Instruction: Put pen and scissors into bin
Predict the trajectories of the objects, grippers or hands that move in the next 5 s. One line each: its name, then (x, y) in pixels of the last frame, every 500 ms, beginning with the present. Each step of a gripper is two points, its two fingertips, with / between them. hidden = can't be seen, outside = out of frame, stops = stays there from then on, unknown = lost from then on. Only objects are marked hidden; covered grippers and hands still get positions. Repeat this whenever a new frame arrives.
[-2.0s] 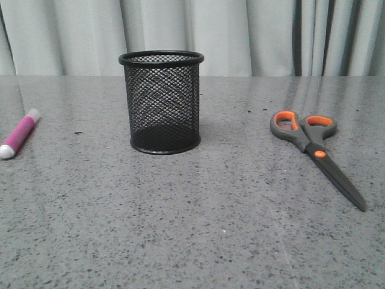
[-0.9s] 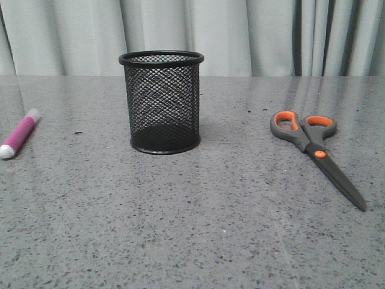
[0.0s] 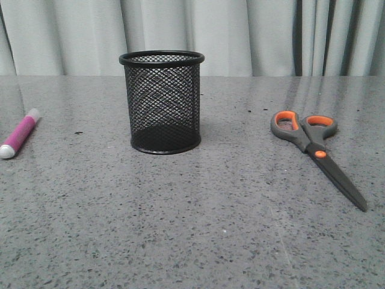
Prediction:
pink pen: (19, 133) (19, 133) (19, 133) (19, 133) (20, 131) (22, 127) (24, 66) (96, 10) (163, 24) (165, 68) (161, 89)
robot's left gripper: outside outside outside (0, 112)/(26, 110) (16, 128)/(41, 129) (30, 128)/(37, 129) (44, 85)/(50, 86) outside (197, 9)/(204, 8) (193, 19)/(206, 18) outside

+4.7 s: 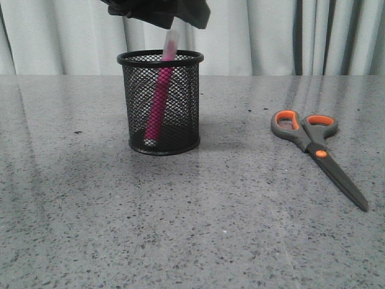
grey and orange scissors: (316, 149) (316, 149) (316, 149) (316, 149) (316, 149) (317, 149) (320, 148) (316, 60) (246, 5) (176, 5) (166, 20)
robot's left gripper: (186, 21)/(212, 20) outside outside outside outside outside outside outside stops
robot's right gripper: outside outside outside (302, 124)/(339, 122) (294, 147)/(330, 143) (285, 150)/(319, 145) (291, 147)/(308, 144) (307, 26)/(325, 26) outside outside outside

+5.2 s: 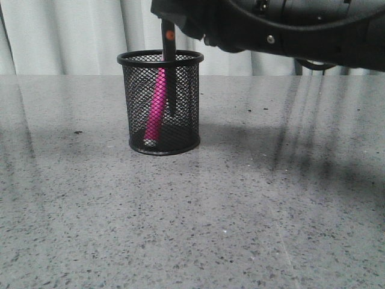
pink pen: (161, 89) (161, 89) (161, 89) (161, 89) (161, 89) (152, 87) stops
grey and orange scissors: (169, 30) (172, 39) (171, 49) (171, 49) (167, 51) (137, 65) stops
robot's right gripper: (156, 3)/(172, 8) (158, 11)/(175, 16) (156, 24)/(173, 28) (154, 28)/(173, 32) (153, 29)/(174, 33) (150, 28)/(174, 33) outside outside outside stops

